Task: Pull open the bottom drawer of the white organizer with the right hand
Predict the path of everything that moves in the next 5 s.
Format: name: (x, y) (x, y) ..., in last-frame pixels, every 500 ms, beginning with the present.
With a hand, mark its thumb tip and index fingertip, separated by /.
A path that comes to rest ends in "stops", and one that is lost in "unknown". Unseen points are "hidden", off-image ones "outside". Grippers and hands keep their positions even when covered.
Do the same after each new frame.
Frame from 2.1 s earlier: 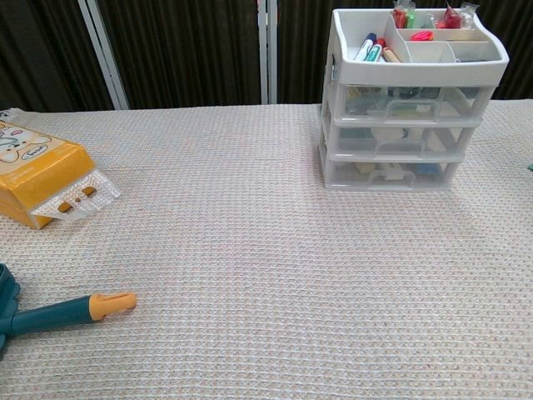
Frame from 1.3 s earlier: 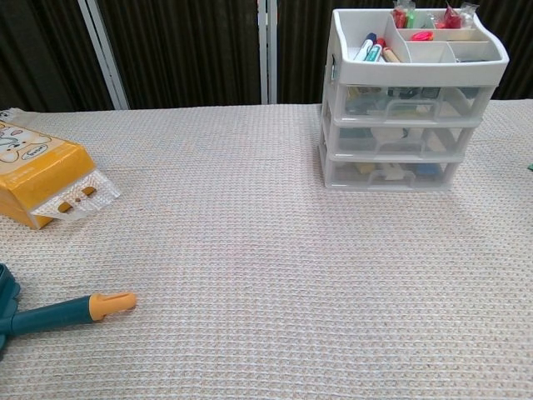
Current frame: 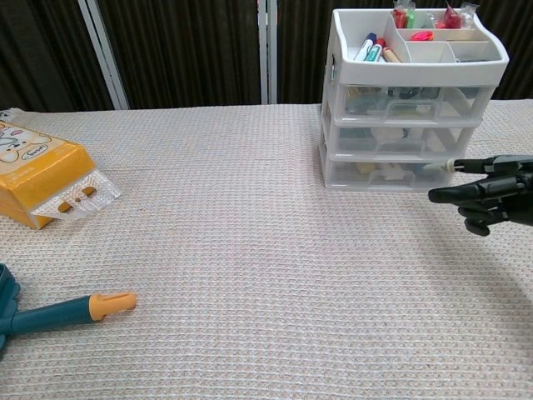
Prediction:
clear plastic drawer: (388, 165) (388, 165) (388, 165) (388, 165) (388, 165) (388, 165) (388, 164) (389, 164) (396, 170) (403, 182) (402, 182)
yellow eraser block: (365, 166) (365, 166) (365, 166) (365, 166) (365, 166) (365, 166) (364, 165) (364, 164) (370, 170) (373, 179) (373, 180)
small white box: (391, 170) (391, 170) (391, 170) hidden hidden hidden hidden hidden hidden (402, 183) (402, 183)
small blue packet: (427, 168) (427, 168) (427, 168) hidden hidden hidden hidden hidden hidden (434, 180) (435, 181)
right robot hand: (430, 196)/(424, 168) (398, 188)/(396, 178) (385, 179)/(391, 179) (382, 172)/(389, 178) (382, 170)/(388, 179) (382, 167)/(386, 180) (382, 162)/(383, 177) (385, 159)/(381, 175) (397, 168)/(387, 183) (407, 185)/(395, 199) (427, 195)/(415, 202)

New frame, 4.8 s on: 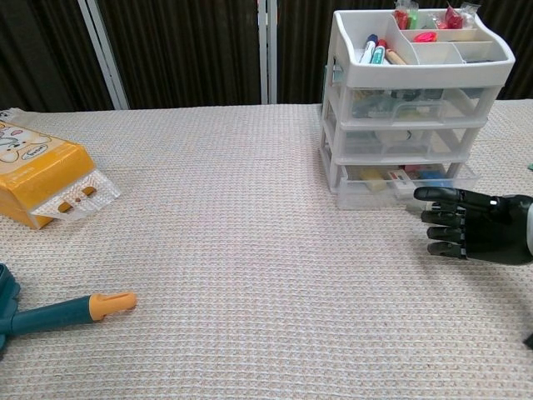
clear plastic drawer: (402, 182) (402, 182) (402, 182) (402, 183) (403, 186) (407, 192) (412, 200) (415, 206) stops
yellow eraser block: (373, 180) (373, 180) (373, 180) (373, 180) (374, 182) (375, 189) (379, 200) (382, 207) stops
small white ball: hidden hidden hidden hidden hidden hidden hidden (349, 191) (360, 221) (361, 231) (361, 232)
small white box: (402, 183) (402, 183) (402, 183) (402, 184) (402, 185) (404, 193) (409, 205) (413, 213) (415, 217) stops
small blue packet: (435, 181) (435, 181) (435, 181) (435, 181) (437, 185) (442, 193) (449, 205) (454, 213) stops
pink binder clip: (412, 168) (412, 168) (412, 168) (412, 168) (414, 169) (417, 176) (422, 187) (425, 194) stops
right robot hand: (415, 193)/(407, 208) (445, 197)/(427, 194) (460, 211)/(444, 169) (452, 208)/(440, 154) (428, 219)/(420, 181) (422, 229)/(415, 199) (430, 243)/(422, 213) (437, 255)/(427, 222) (440, 265)/(425, 223) (444, 266)/(421, 204) (433, 217)/(410, 161)

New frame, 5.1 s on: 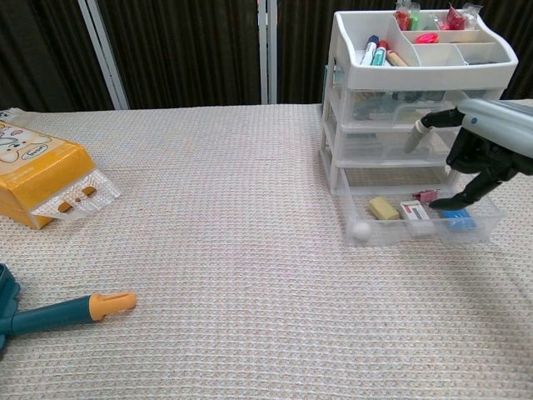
yellow eraser block: (384, 210) (384, 210) (384, 210) (384, 210) (383, 209) (382, 208) (382, 208) (383, 208) (385, 208) (389, 208) (395, 200)
right robot hand: (430, 205)/(407, 151) (412, 209)/(384, 162) (400, 213)/(374, 171) (396, 218)/(374, 185) (391, 219)/(372, 193) (389, 217)/(371, 195) (391, 218)/(371, 192) (391, 219)/(372, 194) (392, 220)/(375, 196) (397, 221)/(381, 195) (401, 217)/(388, 185)

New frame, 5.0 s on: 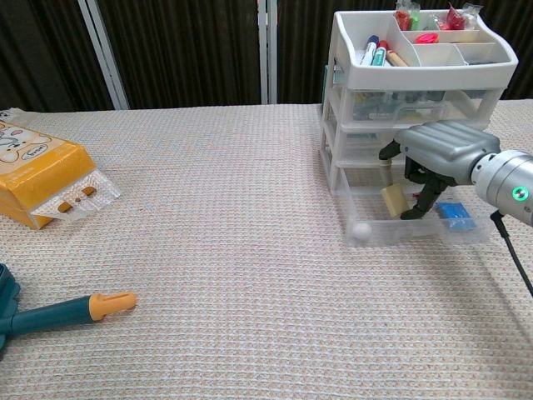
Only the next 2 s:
yellow eraser block: (395, 200) (412, 172) (503, 152) hidden hidden
right robot hand: (401, 217)/(388, 185) (417, 189)/(406, 156) (506, 170)/(498, 134) outside outside

